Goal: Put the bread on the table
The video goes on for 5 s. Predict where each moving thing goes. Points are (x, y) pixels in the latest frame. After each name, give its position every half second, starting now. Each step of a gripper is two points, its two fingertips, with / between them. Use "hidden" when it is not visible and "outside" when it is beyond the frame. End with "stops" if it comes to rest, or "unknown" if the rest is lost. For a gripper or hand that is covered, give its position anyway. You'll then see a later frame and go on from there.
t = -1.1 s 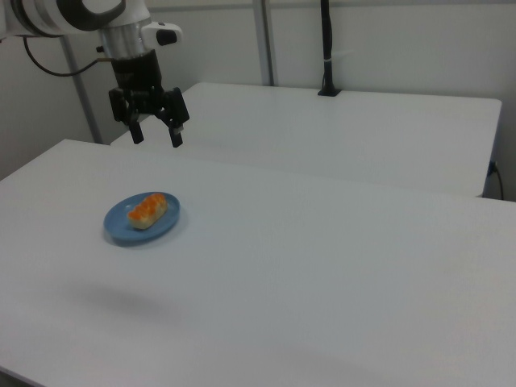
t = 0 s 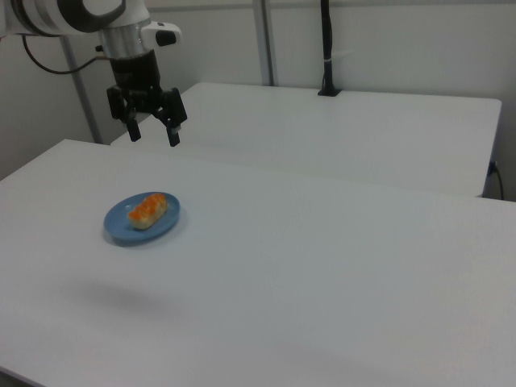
orange-topped bread roll: (148, 211) (148, 211) (148, 211) (148, 211) (148, 210) (149, 207) (173, 204) (209, 201) (222, 212) (235, 223) (249, 234)
gripper: (175, 144)/(139, 140) (161, 152)/(130, 145) (154, 187)/(127, 179) (155, 211)/(132, 203) (157, 216)/(135, 207) (156, 221)/(143, 215) (159, 200)/(151, 197) (218, 208)/(208, 207) (258, 236)/(246, 234) (268, 234)/(238, 233) (236, 189)/(206, 186)

